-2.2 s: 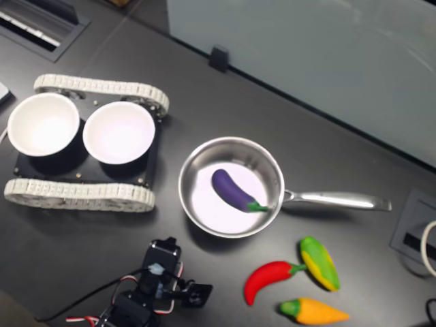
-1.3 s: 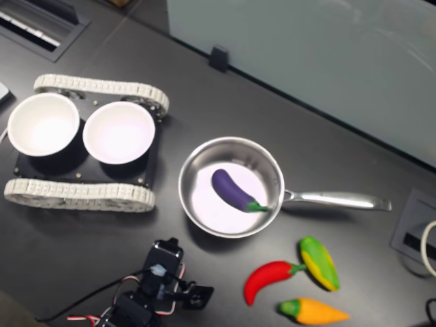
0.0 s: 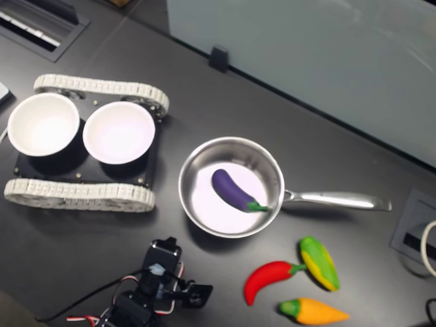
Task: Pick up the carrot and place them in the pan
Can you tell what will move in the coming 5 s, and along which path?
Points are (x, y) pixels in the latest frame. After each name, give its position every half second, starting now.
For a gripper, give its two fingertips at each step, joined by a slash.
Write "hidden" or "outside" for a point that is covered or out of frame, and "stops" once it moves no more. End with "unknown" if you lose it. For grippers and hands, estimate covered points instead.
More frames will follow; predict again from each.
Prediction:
robot's right gripper: (176, 234)/(175, 235) (179, 233)/(179, 234) (180, 234)/(179, 234) (184, 232)/(183, 233) (199, 223)/(198, 224) (228, 219)/(227, 220) (263, 230)/(261, 230) (313, 242)/(306, 243) (337, 253)/(317, 256) (365, 269)/(319, 276) (362, 283)/(315, 293)

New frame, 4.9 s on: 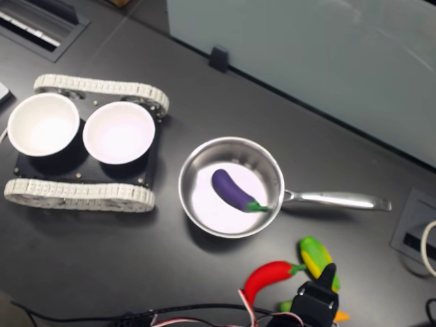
orange toy carrot: (313, 311) (313, 311) (313, 311) (313, 311) (313, 311) (314, 312) (315, 313) (326, 311) (334, 302) (332, 285) (324, 242)
robot's right gripper: (363, 280)/(315, 290) (353, 297)/(307, 306) (355, 317)/(310, 324) (347, 318)/(305, 326) (334, 311)/(295, 320) (315, 312)/(298, 317) (307, 313)/(302, 314) (320, 298)/(315, 299) (339, 291)/(333, 291) (341, 272)/(336, 272) (330, 229)/(326, 229)

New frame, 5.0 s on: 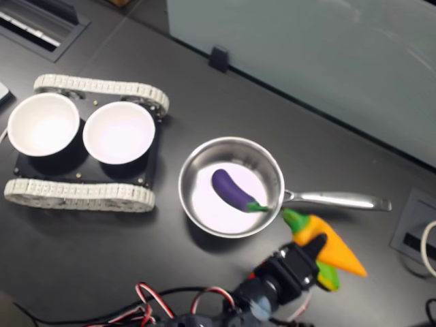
orange toy carrot: (324, 242) (285, 198) (243, 170) (233, 178) (223, 187) (225, 181) (229, 163) stops
robot's right gripper: (330, 229)/(326, 229) (291, 186)/(288, 187) (246, 161)/(244, 163) (231, 168)/(229, 170) (226, 182)/(224, 183) (239, 171)/(225, 183) (251, 160)/(221, 187) (249, 158)/(212, 189) (222, 169)/(215, 177) (203, 177)/(203, 178) (190, 200)/(189, 200)

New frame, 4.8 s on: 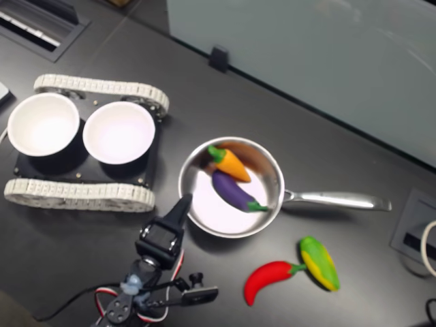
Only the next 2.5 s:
robot's right gripper: (193, 192)/(193, 192) (185, 211)/(184, 212) (171, 225)/(171, 225) (177, 235)/(176, 236) stops

